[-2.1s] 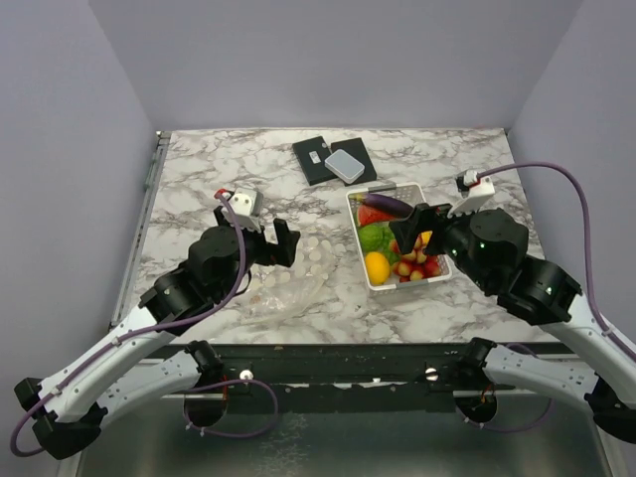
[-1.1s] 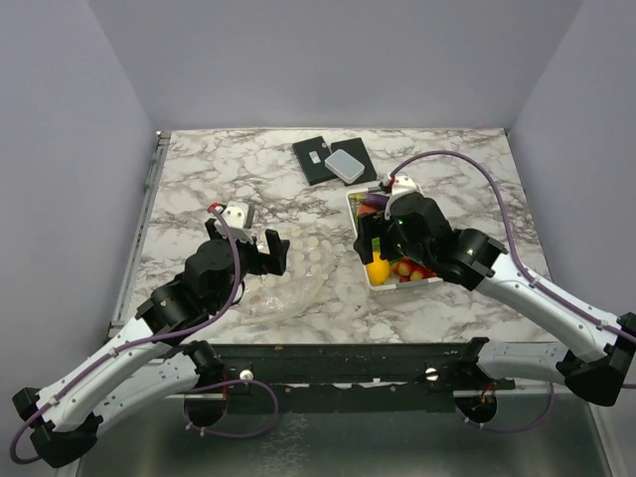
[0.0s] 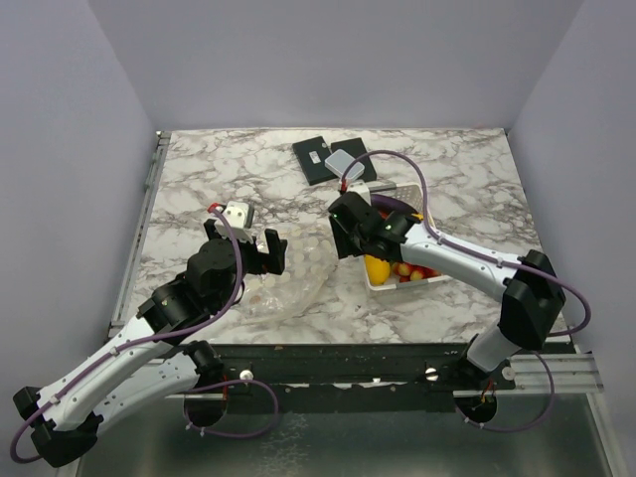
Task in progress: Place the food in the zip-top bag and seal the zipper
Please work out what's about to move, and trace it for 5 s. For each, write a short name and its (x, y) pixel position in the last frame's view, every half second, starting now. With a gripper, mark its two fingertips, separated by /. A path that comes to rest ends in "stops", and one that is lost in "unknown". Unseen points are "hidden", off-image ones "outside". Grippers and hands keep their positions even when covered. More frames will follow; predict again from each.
white basket of toy food: (399, 236) (399, 236) (400, 236) (409, 237) (417, 238) stops
bunch of red lychees: (414, 261) (414, 261) (414, 261) (422, 262) (430, 263) stops
robot's right gripper: (343, 247)/(364, 241) (348, 250)/(364, 246) (356, 248)/(363, 247) (365, 249)/(365, 249) (379, 249)/(379, 249) (369, 237)/(387, 236) (348, 242)/(367, 241) (326, 283)/(345, 283) (303, 304)/(321, 308) (291, 302)/(308, 310) (288, 304)/(304, 313)

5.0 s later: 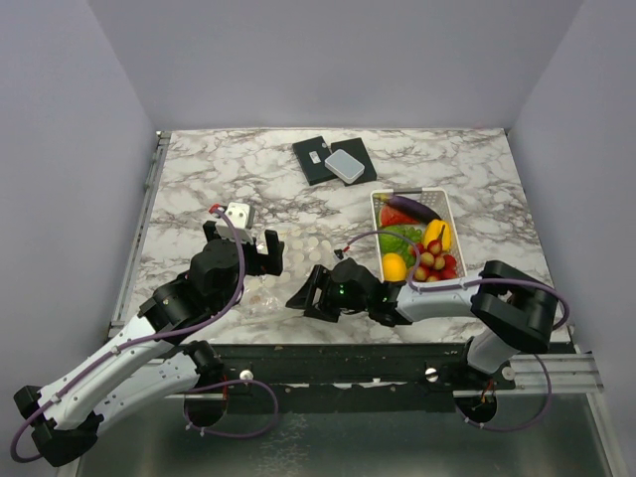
clear dotted zip-top bag: (286, 275) (285, 274) (284, 272) (284, 273) (300, 253) (309, 225) (304, 203) (301, 201) (300, 202) (299, 204) (299, 217)
robot's left gripper: (244, 235)/(283, 242) (244, 235)/(283, 242) (245, 236)/(283, 242) (247, 236)/(285, 243) (257, 243)/(294, 250) (268, 254)/(302, 260) (275, 255)/(308, 261) (277, 245)/(304, 247) (289, 242)/(299, 242) (292, 239)/(292, 239) (290, 237)/(290, 237)
robot's right gripper: (288, 304)/(304, 313) (288, 296)/(303, 304) (293, 293)/(301, 297) (301, 286)/(301, 286) (313, 272)/(313, 272) (315, 241)/(315, 241) (306, 227)/(306, 227) (298, 229)/(298, 229) (294, 229)/(294, 229) (290, 227)/(298, 229) (314, 224)/(329, 227)

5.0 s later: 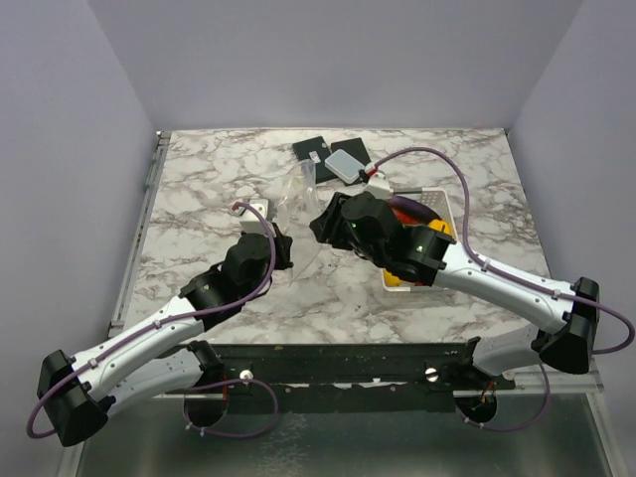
clear dotted zip-top bag: (299, 217) (300, 221) (300, 228) (301, 233) (304, 230) (311, 226) (318, 222) (323, 229) (330, 249) (343, 271) (348, 271)
robot's left gripper: (290, 237)/(290, 237) (290, 241)/(290, 241) (291, 244)/(291, 244) (292, 245)/(292, 245) (292, 247)/(292, 247) (293, 246)/(293, 246) (292, 244)/(296, 245) (284, 232)/(311, 240) (271, 215)/(305, 226) (283, 214)/(318, 219) (289, 227)/(322, 228)
robot's right gripper: (312, 224)/(328, 226) (320, 223)/(337, 223) (310, 218)/(323, 217) (315, 219)/(326, 217) (309, 215)/(315, 214) (311, 216)/(311, 216) (322, 204)/(322, 204) (331, 222)/(331, 222) (338, 247)/(338, 247) (347, 262)/(347, 262) (346, 251)/(346, 251)

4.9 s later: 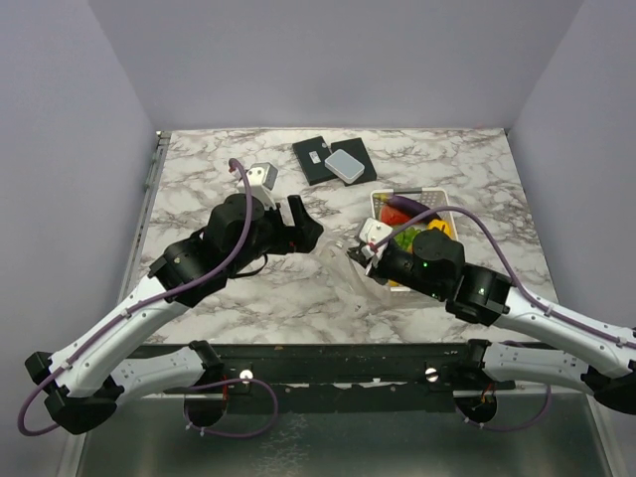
clear dotted zip-top bag: (350, 272) (336, 265) (331, 248) (331, 255) (330, 277) (316, 252) (301, 226) (289, 215) (284, 225) (286, 227) (289, 224)
robot's left gripper: (288, 226)/(321, 227) (301, 233)/(319, 233) (305, 230)/(305, 230) (297, 226)/(297, 226) (271, 217)/(299, 215) (252, 212)/(281, 212) (259, 220)/(287, 222) (266, 225)/(293, 227) (275, 226)/(276, 226) (266, 218)/(266, 218) (269, 221)/(269, 221)
robot's right gripper: (347, 251)/(347, 251) (346, 255)/(346, 255) (351, 263)/(351, 263) (350, 265)/(350, 265) (337, 250)/(337, 250) (318, 218)/(318, 218) (298, 191)/(298, 191) (287, 181)/(287, 181) (294, 182)/(294, 182) (314, 197)/(316, 197) (307, 213)/(328, 206)

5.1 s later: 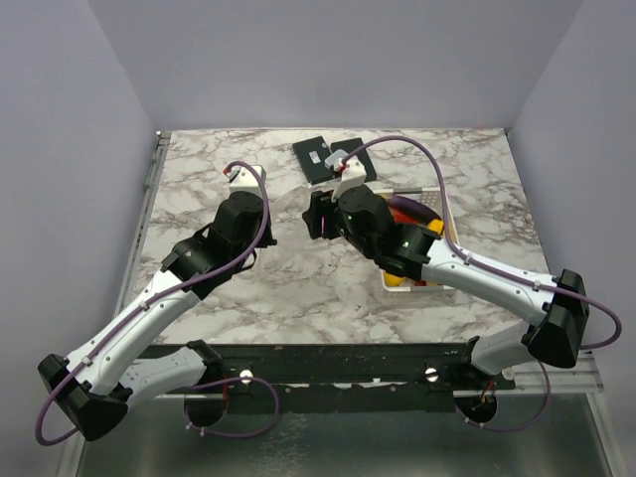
clear dotted zip-top bag: (290, 224) (287, 225) (284, 227) (282, 228) (281, 226) (280, 223) (277, 223) (277, 220) (275, 225) stops
robot's left gripper: (270, 221)/(270, 221) (270, 220)/(270, 220) (263, 213)/(263, 213) (256, 210)/(256, 210) (253, 210)/(253, 210) (255, 213)/(255, 213) (254, 212)/(254, 212) (255, 208)/(255, 208) (254, 215)/(254, 215) stops
robot's right gripper: (304, 214)/(324, 208) (291, 227)/(311, 222) (296, 230)/(299, 229) (311, 240)/(311, 240) (307, 238)/(315, 237) (292, 221)/(308, 218) (300, 214)/(322, 207) (351, 217)/(378, 211) (407, 227)/(434, 228) (433, 224)/(455, 229) (433, 226)/(450, 230)

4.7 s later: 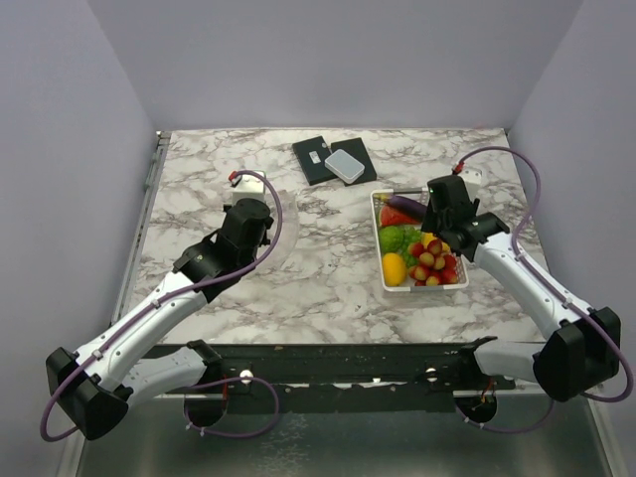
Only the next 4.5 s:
bunch of red lychees: (432, 263) (432, 263) (432, 263) (432, 259) (430, 242) (403, 224) (361, 220) (319, 222) (303, 221) (303, 226)
robot's left gripper: (255, 218)/(255, 218) (256, 217)/(256, 217) (256, 217)/(256, 217) (256, 217)/(256, 217) (256, 217)/(256, 217) (256, 217)/(256, 217) (258, 217)/(258, 217) (264, 219)/(264, 219) (269, 218)/(269, 218) (269, 216)/(269, 216)
robot's right gripper: (433, 222)/(454, 227) (434, 227)/(449, 230) (438, 229)/(446, 231) (444, 224)/(444, 224) (447, 204)/(447, 204) (419, 178)/(419, 178) (368, 168)/(368, 168) (323, 173)/(323, 173) (305, 172)/(305, 172) (306, 180)/(306, 180)

